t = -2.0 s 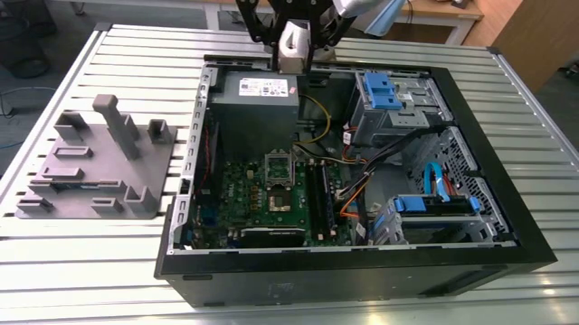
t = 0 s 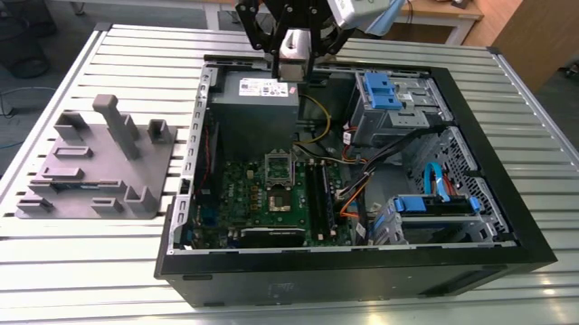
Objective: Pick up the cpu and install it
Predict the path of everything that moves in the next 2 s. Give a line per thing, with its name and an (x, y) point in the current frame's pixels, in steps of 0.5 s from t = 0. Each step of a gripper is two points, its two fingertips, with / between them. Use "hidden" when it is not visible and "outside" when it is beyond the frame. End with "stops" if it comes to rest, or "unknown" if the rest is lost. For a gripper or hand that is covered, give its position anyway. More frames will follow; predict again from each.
square silver CPU: (291, 72) (291, 78) (291, 83) (291, 88) (291, 90)
gripper: (306, 84)/(279, 82) (306, 89)/(279, 87) (306, 94)/(279, 93) (306, 98)/(278, 97) (306, 103)/(278, 101)

